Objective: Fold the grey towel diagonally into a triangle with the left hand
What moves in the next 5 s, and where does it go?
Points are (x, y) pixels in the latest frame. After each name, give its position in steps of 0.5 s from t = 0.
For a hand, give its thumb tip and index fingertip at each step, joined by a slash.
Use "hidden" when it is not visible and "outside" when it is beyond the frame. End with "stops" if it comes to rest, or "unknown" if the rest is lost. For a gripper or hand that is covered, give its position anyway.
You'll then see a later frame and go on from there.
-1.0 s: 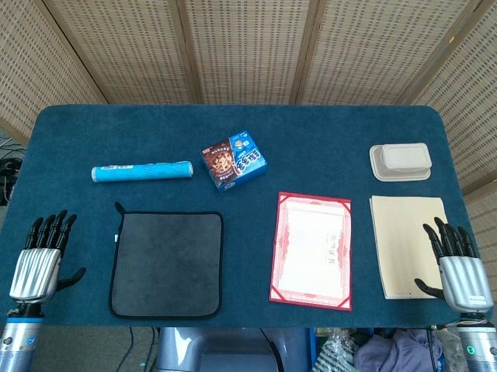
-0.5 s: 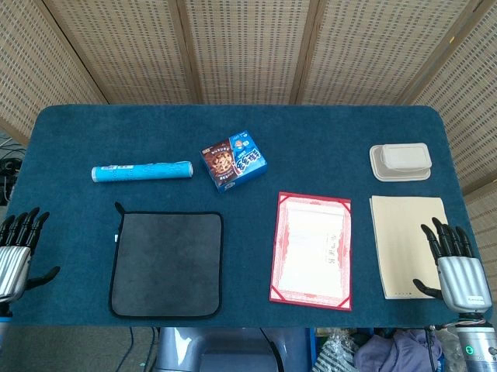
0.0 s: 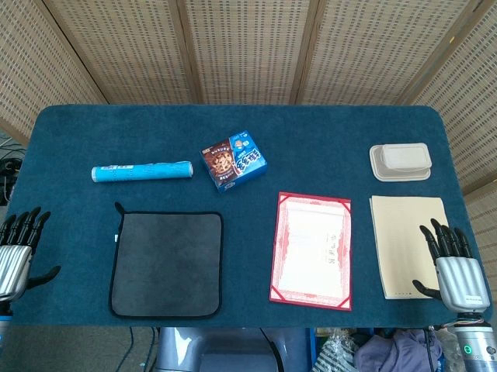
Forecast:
grey and green towel: (167, 264) (167, 264) (167, 264) (167, 264) (167, 264) (167, 264) (167, 264) (167, 264) (168, 262) (173, 258) (178, 253)
left robot hand: (59, 267)/(49, 212) (64, 269)/(55, 215) (87, 301)/(94, 264) (100, 317)/(109, 288) (111, 320)/(123, 295) (118, 315)/(127, 297) (121, 311)/(127, 299) (123, 309)/(125, 302) (124, 300)/(126, 296) (139, 277)/(141, 272) (164, 253)/(166, 247)
right robot hand: (413, 281)/(421, 226) (413, 281)/(420, 226) (413, 281)/(421, 226) (414, 281)/(422, 226) (414, 279)/(424, 225) (414, 278)/(426, 224) (415, 278)/(427, 223) (415, 278)/(427, 223) (414, 278)/(426, 224) (416, 278)/(430, 223) (419, 277)/(433, 222)

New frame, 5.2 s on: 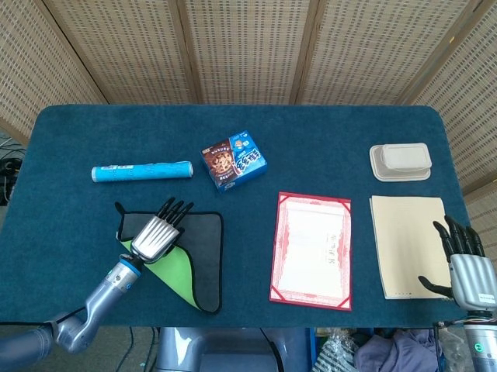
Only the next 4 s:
left robot hand: (175, 244)/(178, 238) (192, 235)/(196, 229) (204, 230)/(208, 225) (202, 227)/(207, 219) (197, 226)/(208, 207) (193, 228)/(212, 193) (184, 229)/(201, 190) (141, 248)/(147, 203) (100, 274)/(103, 227)

